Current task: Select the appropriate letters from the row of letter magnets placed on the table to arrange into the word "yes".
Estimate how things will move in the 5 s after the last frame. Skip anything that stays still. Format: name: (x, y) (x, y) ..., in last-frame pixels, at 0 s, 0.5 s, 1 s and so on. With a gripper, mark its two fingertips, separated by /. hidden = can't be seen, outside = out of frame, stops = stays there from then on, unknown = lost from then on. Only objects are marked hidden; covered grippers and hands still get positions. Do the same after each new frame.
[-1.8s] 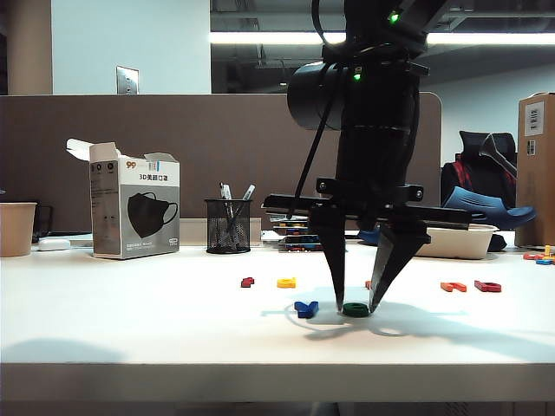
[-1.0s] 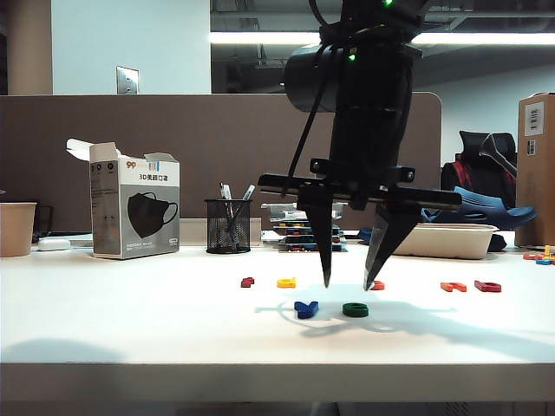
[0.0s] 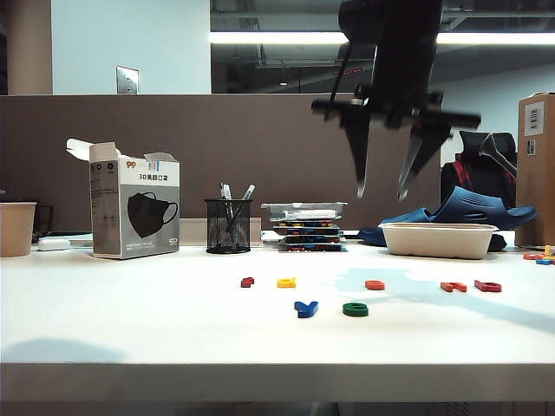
orange letter s magnet: (375, 285) (375, 285) (375, 285) (375, 285) (375, 285) (375, 285) (374, 284) (373, 280) (378, 245) (399, 186) (432, 179)
robot's right gripper: (357, 188)/(394, 191) (349, 254)/(386, 257) (348, 272)/(383, 275) (347, 279)/(383, 282) (351, 281)/(385, 283) (359, 281)/(378, 283) (361, 281)/(375, 282) (361, 276)/(375, 277) (365, 242)/(379, 243) (384, 183)/(400, 184) (424, 172)/(442, 173)

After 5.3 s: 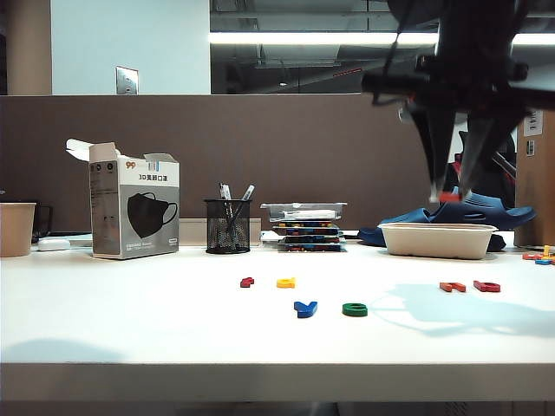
orange letter s magnet: (449, 198) (433, 247) (424, 279) (417, 301) (414, 310) (414, 312) (412, 311) stops
robot's right gripper: (433, 192)/(452, 194) (418, 241)/(437, 244) (409, 288)/(427, 291) (402, 303)/(420, 306) (400, 307)/(417, 310) (400, 307)/(418, 310) (400, 306)/(418, 309) (395, 304)/(420, 309) (390, 302)/(423, 308) (381, 283)/(413, 289) (365, 191)/(394, 197)

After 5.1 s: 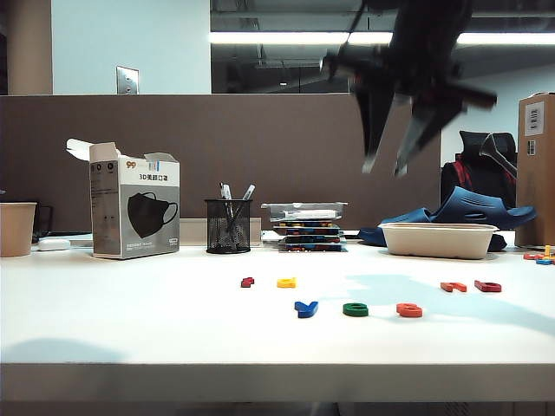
robot's right gripper: (364, 164)/(391, 170) (440, 3)/(441, 4) outside outside outside outside outside outside outside outside outside

